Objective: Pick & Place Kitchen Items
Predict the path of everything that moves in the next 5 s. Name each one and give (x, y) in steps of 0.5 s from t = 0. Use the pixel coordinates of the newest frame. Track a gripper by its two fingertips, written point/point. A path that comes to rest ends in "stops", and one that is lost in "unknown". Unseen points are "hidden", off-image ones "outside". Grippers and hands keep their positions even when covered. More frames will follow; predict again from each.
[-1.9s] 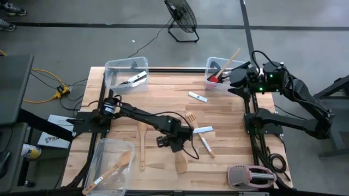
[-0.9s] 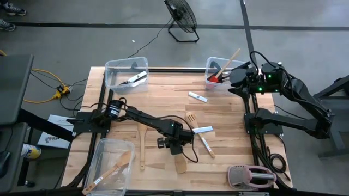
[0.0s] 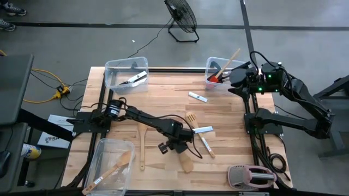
wooden spatula: (179, 149) (183, 139) (179, 119) (167, 98) (150, 87) (140, 91) (138, 101) (134, 116) (130, 131) (126, 144) (121, 151)
robot's left gripper: (177, 147)/(175, 148) (179, 140)/(177, 142) (181, 119)/(180, 122) (165, 97)/(167, 100) (148, 89)/(151, 90) (138, 94)/(141, 95) (136, 104)/(139, 106) (133, 115)/(135, 118) (129, 131)/(130, 134) (126, 145)/(127, 148) (119, 151)/(121, 154)

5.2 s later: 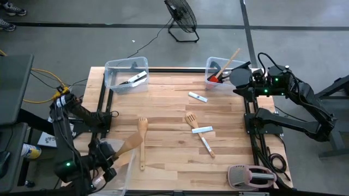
wooden spatula: (118, 154) (111, 157) (105, 166) (105, 173) (107, 172) (109, 172) stops
robot's left gripper: (117, 154)/(118, 157) (110, 156)/(112, 158) (104, 169)/(106, 171) (99, 177)/(102, 179) (100, 171)/(103, 174) (109, 171)/(111, 174) (109, 170)/(113, 175) (111, 167)/(117, 173) (132, 146)/(139, 150) (146, 116)/(153, 120) (148, 98)/(155, 101)
robot's right gripper: (233, 91)/(235, 88) (233, 91)/(235, 88) (230, 94)/(233, 91) (232, 90)/(233, 86) (240, 93)/(240, 89) (244, 96)/(242, 91) (244, 97)/(242, 92) (244, 99)/(242, 93) (244, 99)/(242, 93) (242, 96)/(242, 91) (242, 94)/(243, 89)

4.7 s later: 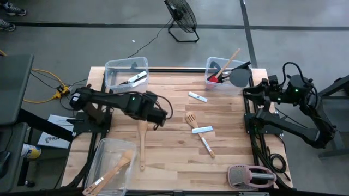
robot's left gripper: (147, 107)/(154, 111) (149, 98)/(156, 100) (151, 109)/(158, 111) (143, 124)/(150, 125) (139, 130)/(146, 131) (139, 134)/(146, 135) (142, 135)/(148, 136) (140, 136)/(145, 136) stops

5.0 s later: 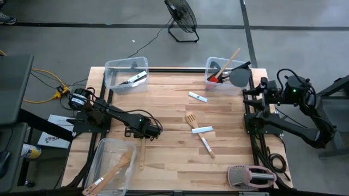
wooden fork: (143, 142) (143, 142) (143, 141) (150, 138) (160, 132) (156, 124) (150, 120) (143, 116) (126, 136) (107, 161) (106, 168)
robot's left gripper: (141, 136)/(144, 136) (141, 137)/(144, 137) (141, 137)/(144, 138) (153, 130)/(155, 131) (166, 124)/(169, 126) (161, 119)/(163, 121) (156, 110)/(158, 113) (147, 112)/(149, 115) (130, 129)/(132, 131) (114, 154)/(117, 156) (106, 162)/(110, 163)
robot's right gripper: (242, 101)/(242, 93) (244, 109)/(242, 101) (244, 108)/(242, 100) (243, 105)/(242, 97) stops

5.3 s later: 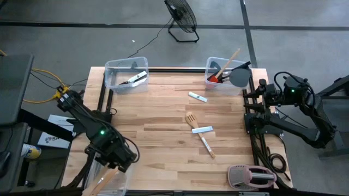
wooden fork: (107, 170) (110, 173) (111, 174) (113, 174) stops
robot's left gripper: (105, 166)/(109, 167) (112, 168)/(115, 170) (114, 167)/(117, 169) (115, 165)/(119, 168) (119, 162)/(124, 165) (135, 146)/(139, 148) (143, 123)/(146, 127) (157, 109)/(158, 115) (155, 102)/(156, 107) (152, 98)/(153, 103) (153, 98)/(153, 103)

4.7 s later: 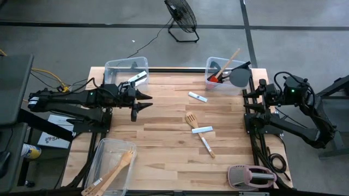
robot's right gripper: (243, 105)/(242, 97) (243, 104)/(242, 96) (242, 97)/(243, 88) (240, 95)/(240, 89) (228, 97)/(230, 94) (213, 106)/(216, 102) (203, 112)/(206, 107) (200, 117)/(205, 111) (201, 121)/(206, 116) (197, 127)/(202, 123) (194, 129)/(199, 125)

